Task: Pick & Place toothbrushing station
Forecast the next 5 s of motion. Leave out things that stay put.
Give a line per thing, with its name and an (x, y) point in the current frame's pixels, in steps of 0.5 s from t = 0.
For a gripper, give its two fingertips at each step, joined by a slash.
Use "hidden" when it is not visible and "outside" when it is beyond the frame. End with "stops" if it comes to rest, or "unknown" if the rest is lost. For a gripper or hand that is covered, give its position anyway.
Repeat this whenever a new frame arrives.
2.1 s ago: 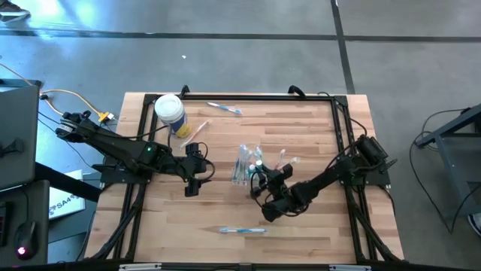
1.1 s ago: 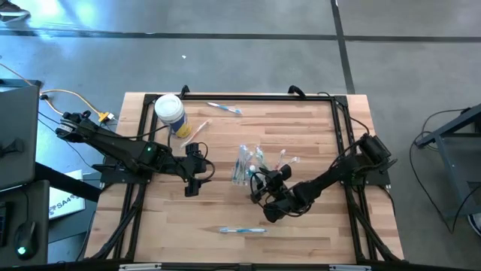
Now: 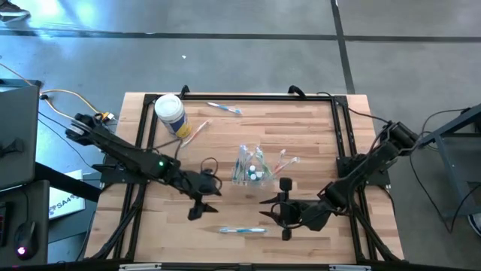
blue and white wrapped toothbrush: (243, 230) (243, 230) (243, 230) (243, 230) (243, 230) (243, 229) (244, 228) (247, 229) (250, 216) (253, 207) (253, 208)
robot's left gripper: (221, 195)/(217, 210) (227, 208)/(222, 225) (228, 217)/(224, 234) (232, 219)/(229, 235) (231, 217)/(229, 232) (229, 227)/(229, 228) (226, 224)/(226, 224) (230, 228)/(229, 229) (241, 212)/(240, 212) (246, 204)/(246, 204) (248, 205)/(247, 205)
robot's right gripper: (260, 211)/(260, 203) (262, 223)/(261, 215) (263, 228)/(262, 220) (267, 236)/(264, 228) (270, 242)/(267, 234) (272, 243)/(269, 236) (271, 240)/(268, 232) (262, 230)/(261, 223) (259, 223)/(256, 208) (256, 215)/(254, 200) (257, 214)/(255, 201)

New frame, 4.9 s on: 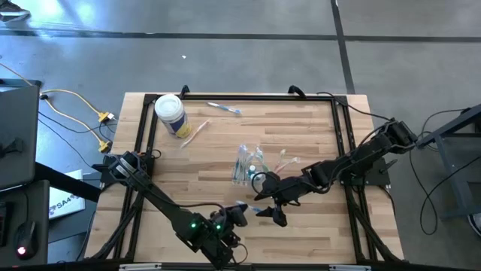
blue and white wrapped toothbrush: (253, 208) (254, 208) (256, 208) (259, 209) (265, 207) (275, 207) (282, 226) (283, 233) (282, 231) stops
robot's left gripper: (247, 205)/(246, 205) (249, 205)/(248, 205) (252, 201)/(251, 202) (258, 205)/(255, 206) (258, 203)/(254, 208) (253, 204)/(253, 211) (267, 205)/(268, 219) (281, 216)/(280, 232) (288, 221)/(286, 238) (289, 216)/(288, 233) (288, 222)/(288, 226)
robot's right gripper: (256, 214)/(255, 200) (257, 212)/(256, 203) (257, 210)/(257, 208) (258, 209)/(258, 208) (262, 210)/(262, 209) (274, 204)/(274, 203) (279, 229)/(279, 228) (278, 234)/(278, 233) (277, 231)/(277, 230) stops

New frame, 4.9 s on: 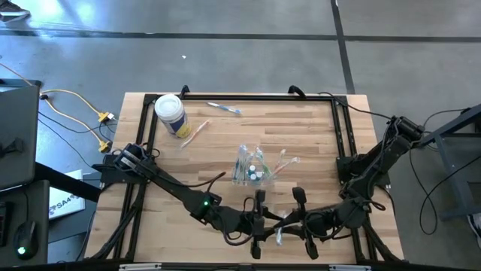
blue and white wrapped toothbrush: (281, 228) (281, 225) (267, 214) (250, 179) (240, 172) (238, 170) (239, 168) (240, 166) stops
robot's left gripper: (288, 220)/(288, 228) (287, 223)/(287, 224) (273, 207)/(274, 208) (249, 177)/(250, 178) (236, 170)/(237, 171) (241, 172)/(241, 172) (242, 167)/(243, 168) (243, 170)/(244, 170) (242, 172)/(243, 174) stops
robot's right gripper: (276, 229)/(275, 227) (277, 231)/(276, 227) (292, 225)/(292, 209) (299, 226)/(300, 211) (299, 223)/(300, 208) (291, 217)/(292, 203) (285, 212)/(286, 198) stops

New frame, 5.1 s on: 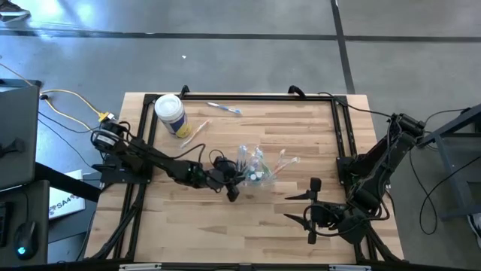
robot's left gripper: (243, 174)/(245, 177) (240, 174)/(242, 178) (225, 162)/(227, 166) (205, 148)/(209, 150) (190, 142)/(195, 143) (181, 145)/(185, 146) (183, 143)/(187, 144) (183, 141)/(187, 143) (183, 141)/(187, 142) (184, 146)/(187, 147) (180, 145)/(192, 150)
robot's right gripper: (285, 213)/(286, 199) (285, 214)/(286, 200) (281, 190)/(284, 176) (274, 173)/(275, 160) (276, 168)/(276, 155) (276, 173)/(276, 161) (277, 175)/(276, 162) stops

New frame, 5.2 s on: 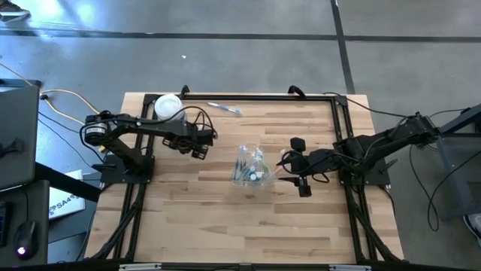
pink and white wrapped toothbrush: hidden hidden hidden hidden hidden hidden (208, 129) (220, 128) (225, 134) (231, 143) (239, 156)
robot's left gripper: (180, 146)/(192, 150) (179, 142)/(192, 145) (180, 144)/(192, 147) (185, 147)/(190, 148) (189, 150)/(189, 150) (193, 149)/(193, 149) (196, 145)/(196, 145) (194, 138)/(194, 138) (201, 134)/(201, 134) (206, 133)/(206, 133) (216, 147)/(216, 147)
robot's right gripper: (278, 178)/(277, 165) (279, 182)/(277, 169) (279, 182)/(277, 169) (280, 182)/(277, 170) (281, 185)/(278, 172) (281, 184)/(278, 172) (281, 184)/(278, 172) (281, 184)/(278, 172) (280, 184)/(278, 172) (283, 197)/(278, 186) (273, 180)/(271, 169)

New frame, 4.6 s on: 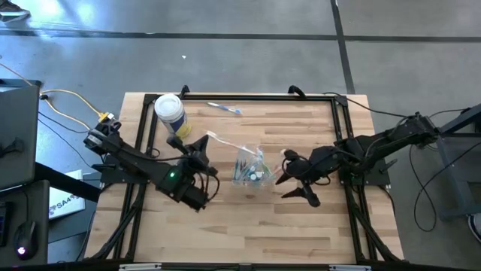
pink and white wrapped toothbrush: (232, 145) (241, 159) (250, 172) (254, 173) (256, 175) (256, 172) (256, 169) (257, 168) (272, 156) (295, 148) (309, 141)
robot's left gripper: (208, 134)/(208, 134) (218, 152)/(218, 152) (232, 158)/(232, 158) (238, 158)/(238, 158) (239, 159)/(239, 159) (242, 154)/(242, 154) (242, 155)/(242, 155) (244, 156)/(244, 158) (242, 152)/(247, 164) (234, 143)/(241, 157) (221, 132)/(227, 145)
robot's right gripper: (281, 197)/(276, 185) (272, 180)/(271, 168) (269, 178)/(266, 167) (261, 179)/(258, 167) (258, 175)/(256, 164) (252, 176)/(251, 164) (251, 171)/(251, 167) (252, 168)/(252, 167) (261, 160)/(261, 159) (289, 144)/(289, 144) (302, 141)/(302, 140)

